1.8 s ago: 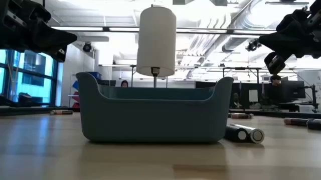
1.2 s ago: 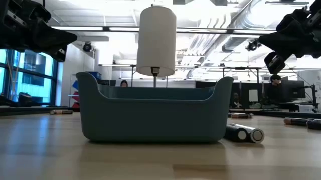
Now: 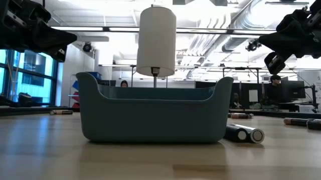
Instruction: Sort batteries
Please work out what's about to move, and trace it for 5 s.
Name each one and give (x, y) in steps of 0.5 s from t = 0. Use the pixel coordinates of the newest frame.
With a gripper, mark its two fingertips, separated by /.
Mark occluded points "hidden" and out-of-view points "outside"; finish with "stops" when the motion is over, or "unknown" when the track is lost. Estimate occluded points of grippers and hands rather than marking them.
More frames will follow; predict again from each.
robot's left gripper: (76, 39)/(76, 39) (75, 9)/(75, 9) (121, 12)/(121, 12) (138, 69)/(134, 63) (144, 106)/(134, 104) (148, 103)/(145, 102) (147, 110)/(144, 110) (152, 112)/(150, 113) (152, 106)/(151, 107) (151, 114)/(148, 117) (142, 121)/(140, 123)

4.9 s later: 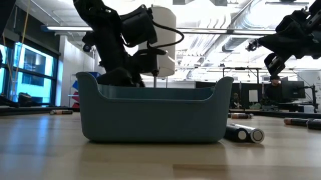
black and copper battery: hidden hidden (234, 118) (243, 118) (250, 118) (256, 118) (262, 118) (267, 118) (270, 118) stops
black and copper battery: (64, 112) (64, 112) (64, 112) (64, 112) (64, 112) (64, 112) (64, 112) (68, 111) (106, 95) (153, 76) hidden
robot's left gripper: (143, 120)/(140, 122) (139, 131)/(139, 132) (158, 53)/(158, 52) (153, 91)/(154, 91) (141, 64)/(141, 63) (76, 99)/(78, 100) (67, 109)/(69, 112) (67, 115)/(67, 115) (122, 75)/(122, 75) (155, 76)/(158, 73) (122, 61)/(127, 58)

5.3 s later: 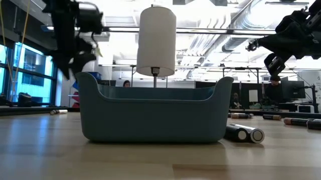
silver and black battery: (61, 111) (61, 111) (61, 111) (83, 76) (105, 40) hidden hidden hidden hidden hidden hidden
dark battery with metallic end: (53, 112) (53, 112) (53, 112) (56, 112) (60, 112) stops
robot's left gripper: (69, 80)/(78, 82) (50, 107)/(63, 109) (45, 116)/(59, 117) (67, 108)/(69, 108) (123, 33)/(123, 31) (135, 67)/(130, 62) (91, 46)/(78, 32) outside outside outside outside

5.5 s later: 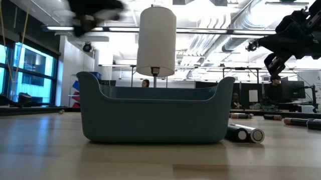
silver and black battery: (98, 17) (114, 93) hidden hidden hidden hidden hidden hidden hidden hidden hidden
black and copper battery: hidden hidden hidden hidden hidden hidden (67, 66) (127, 64) hidden hidden hidden
robot's left gripper: (119, 15)/(119, 11) (145, 62)/(141, 49) (87, 37)/(82, 22) outside outside outside outside (151, 52)/(152, 50) (157, 76)/(163, 72) (149, 79)/(147, 79) (150, 114)/(148, 116)

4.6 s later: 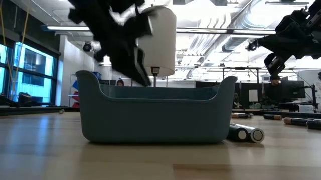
robot's left gripper: (150, 86)/(148, 89) (148, 118)/(145, 121) (156, 103)/(155, 106) (150, 121)/(148, 123) (151, 107)/(151, 107) (166, 87)/(167, 86) (158, 72)/(155, 69) (150, 101)/(147, 103) (96, 82)/(100, 83) (65, 96)/(72, 96) (62, 107)/(70, 107)

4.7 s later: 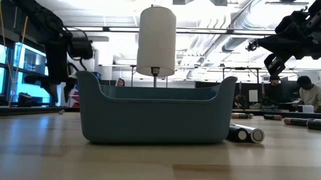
dark battery with metallic end: (61, 112) (61, 112) hidden (107, 46) (149, 19) hidden hidden hidden hidden hidden hidden
robot's left gripper: (59, 101)/(67, 101) (57, 112)/(65, 112) (72, 108)/(74, 108) (100, 67)/(100, 65) (146, 26)/(144, 23) (172, 68)/(166, 59) (160, 52)/(160, 48) (142, 96)/(135, 97) (145, 113)/(139, 116) (145, 114)/(139, 117) (151, 106)/(147, 108)

